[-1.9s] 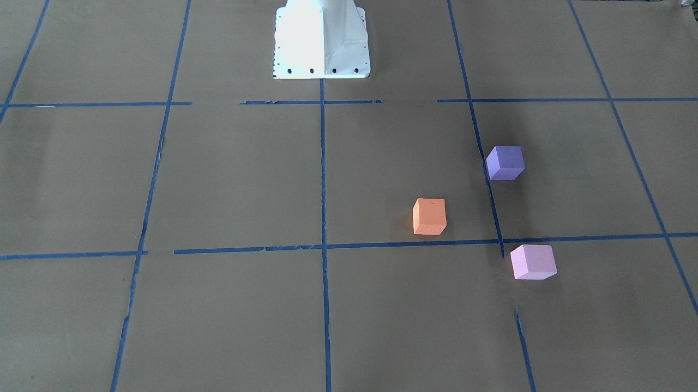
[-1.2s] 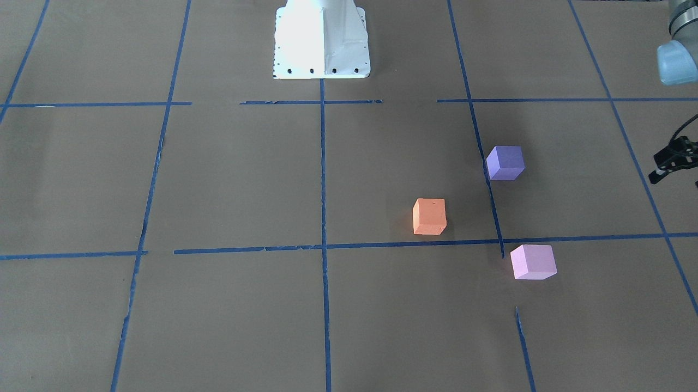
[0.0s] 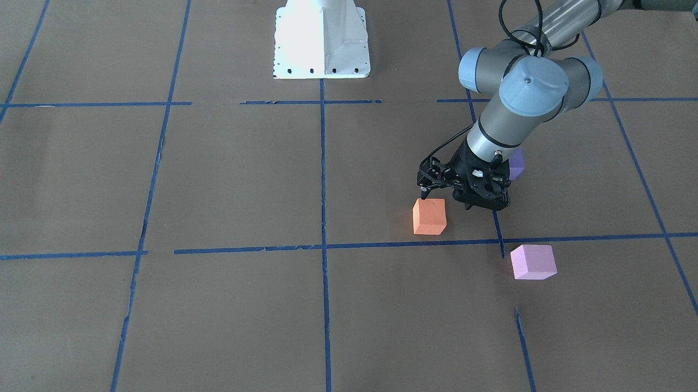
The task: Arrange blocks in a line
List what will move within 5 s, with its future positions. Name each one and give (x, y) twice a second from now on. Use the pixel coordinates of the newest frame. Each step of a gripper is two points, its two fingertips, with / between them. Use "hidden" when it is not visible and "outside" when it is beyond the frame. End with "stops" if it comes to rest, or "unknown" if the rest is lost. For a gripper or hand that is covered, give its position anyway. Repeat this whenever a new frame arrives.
orange cube: (430, 216) (430, 216) (430, 216) (430, 216) (430, 216) (434, 215) (470, 211) (506, 207) (515, 209) (522, 212) (527, 214)
robot's left gripper: (464, 206)/(424, 196) (460, 212)/(420, 205) (454, 213)/(415, 207) (450, 214)/(411, 209) (447, 218)/(411, 212) (441, 219)/(415, 215) (459, 214)/(435, 211) (515, 207)/(491, 205) (539, 204)/(516, 202) (538, 211)/(517, 209) (536, 216)/(515, 214)

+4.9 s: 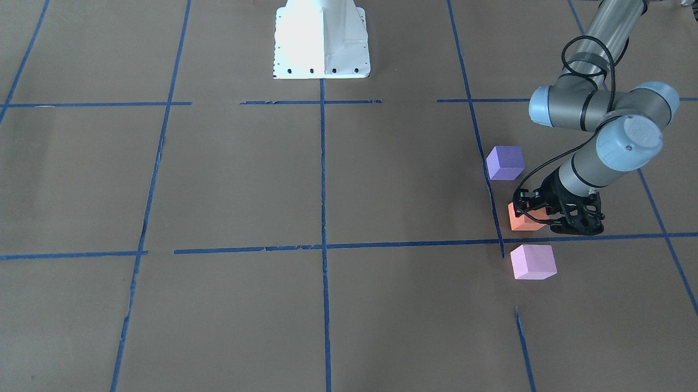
robot's left gripper: (537, 215)/(516, 213) (533, 216)/(513, 214) (533, 216)/(512, 215) (532, 216)/(512, 215) (531, 216)/(511, 215) (535, 216)/(507, 214) (538, 215)/(503, 212) (544, 214)/(507, 210) (563, 210)/(522, 206) (636, 224)/(590, 218) outside/(680, 206)

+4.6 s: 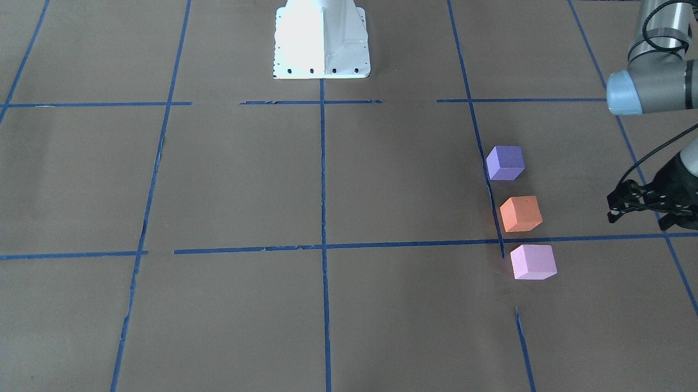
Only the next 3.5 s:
robot's left gripper: (661, 226)/(614, 219) outside/(694, 200) outside outside outside outside outside outside

